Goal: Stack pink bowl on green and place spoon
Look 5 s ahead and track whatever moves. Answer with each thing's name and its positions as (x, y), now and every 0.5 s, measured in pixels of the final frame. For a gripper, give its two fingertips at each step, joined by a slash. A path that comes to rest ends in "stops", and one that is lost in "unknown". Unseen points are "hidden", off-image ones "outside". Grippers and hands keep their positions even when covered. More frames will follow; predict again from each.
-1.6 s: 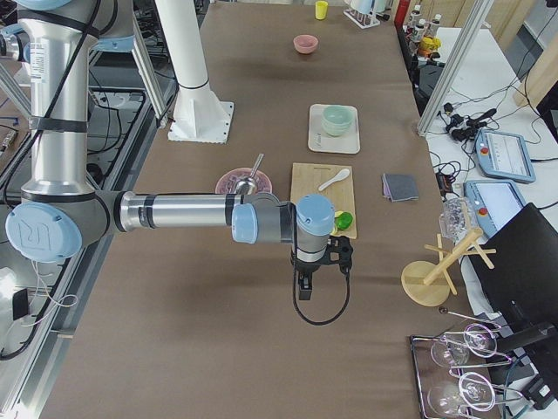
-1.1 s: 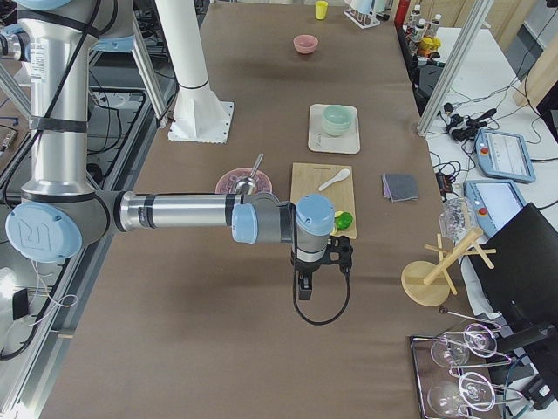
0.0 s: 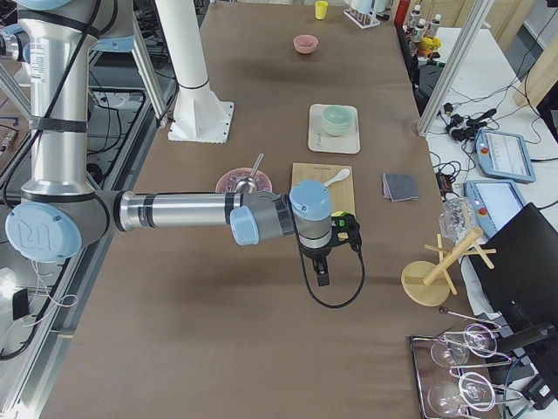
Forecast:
small pink bowl: (305, 44) (305, 44) (305, 44) (305, 44) (305, 44) (305, 44) (306, 44) (309, 43) (315, 43) (322, 43) (331, 52)
robot's left gripper: outside outside outside outside/(317, 3) (316, 15)/(312, 21) (313, 28)/(308, 34) (311, 36)/(308, 40) (309, 38)/(309, 38) (308, 38)/(308, 39) (320, 36)/(320, 36) (328, 45)/(328, 45)
robot's right gripper: (316, 251)/(323, 281) (321, 247)/(330, 275) (320, 238)/(332, 265) (319, 228)/(330, 253) (317, 220)/(326, 243) stops

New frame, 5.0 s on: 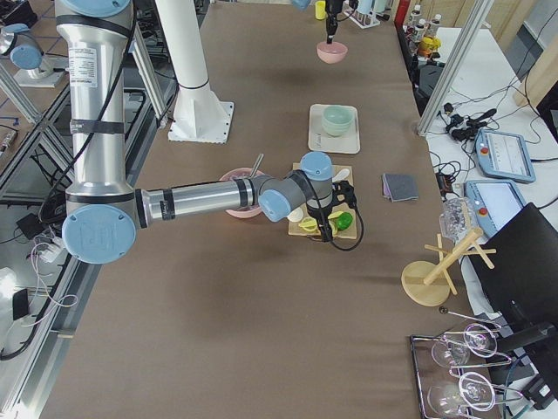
small pink bowl: (331, 52) (335, 77) (337, 101) (337, 107) (337, 111) stops
robot's left gripper: (327, 45)/(328, 45) (326, 74)/(326, 75) (331, 91)/(331, 91) (330, 98)/(330, 99) (329, 101)/(329, 101) (330, 104)/(330, 104) (329, 105)/(329, 106) (329, 104)/(331, 107) (330, 88)/(334, 95) (330, 45)/(330, 52) (328, 7)/(324, 14)
robot's right gripper: (317, 218)/(325, 240) (317, 218)/(325, 240) (317, 218)/(325, 240) (317, 218)/(325, 240) (317, 218)/(325, 240) (317, 218)/(325, 240) (317, 218)/(325, 241) (317, 219)/(325, 241) (318, 216)/(327, 238) (323, 206)/(333, 226) (323, 187)/(336, 204)

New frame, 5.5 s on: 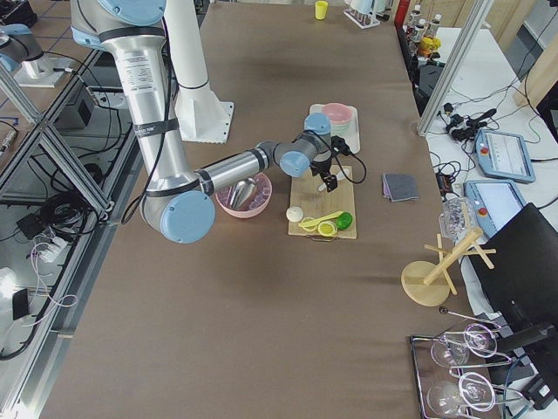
white spoon: (336, 179) (336, 179) (336, 179) (336, 179) (336, 178) (337, 176) (340, 156) (339, 137) (337, 117) (335, 112) (333, 115)
robot's right gripper: (316, 177)/(330, 191) (316, 177)/(329, 189) (320, 182)/(327, 189) (323, 184)/(327, 188) (324, 185)/(327, 188) (326, 183)/(329, 186) (330, 167)/(332, 170) (330, 122)/(330, 125) (324, 106)/(323, 109) (318, 109)/(317, 111) (319, 112)/(319, 115)

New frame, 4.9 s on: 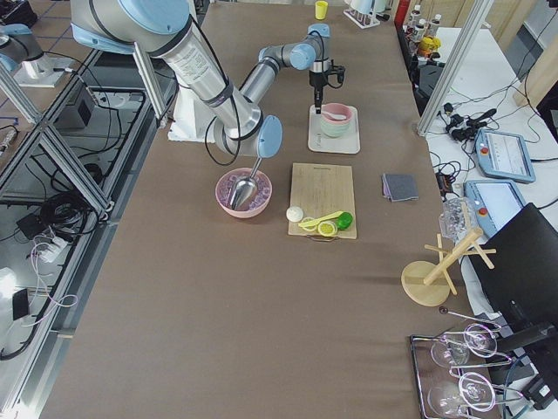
robot's right gripper: (318, 112)/(318, 114) (325, 108)/(325, 117) (346, 112)/(348, 124) (361, 142)/(365, 160) (353, 198)/(359, 221) (324, 254)/(327, 283) (294, 265)/(292, 296) stops

